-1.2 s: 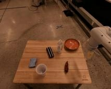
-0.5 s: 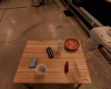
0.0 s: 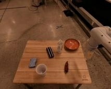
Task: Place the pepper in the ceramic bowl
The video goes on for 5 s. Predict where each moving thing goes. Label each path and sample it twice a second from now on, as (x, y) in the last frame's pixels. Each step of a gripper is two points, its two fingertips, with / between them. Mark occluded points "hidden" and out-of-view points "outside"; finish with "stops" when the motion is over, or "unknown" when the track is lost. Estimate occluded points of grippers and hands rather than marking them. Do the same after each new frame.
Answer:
dark red pepper: (66, 67) (66, 67) (66, 67) (66, 67) (66, 67) (66, 67) (66, 67) (67, 67) (68, 67) (69, 58) (70, 49)
robot's right gripper: (86, 58)/(82, 46) (86, 58)/(82, 46) (85, 58)/(81, 46) (77, 60)/(69, 50) (75, 63)/(64, 56) (74, 65)/(64, 59) (73, 67)/(63, 61) (70, 67)/(64, 64) (67, 63)/(67, 63) (69, 53)/(68, 53) (71, 45)/(71, 45)

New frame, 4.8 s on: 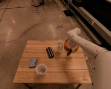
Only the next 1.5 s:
dark red pepper: (70, 52) (71, 45) (73, 41) (74, 43)
robot's right gripper: (70, 48)/(70, 48) (72, 42)/(71, 41) (75, 42)/(74, 36) (75, 42)/(74, 36)

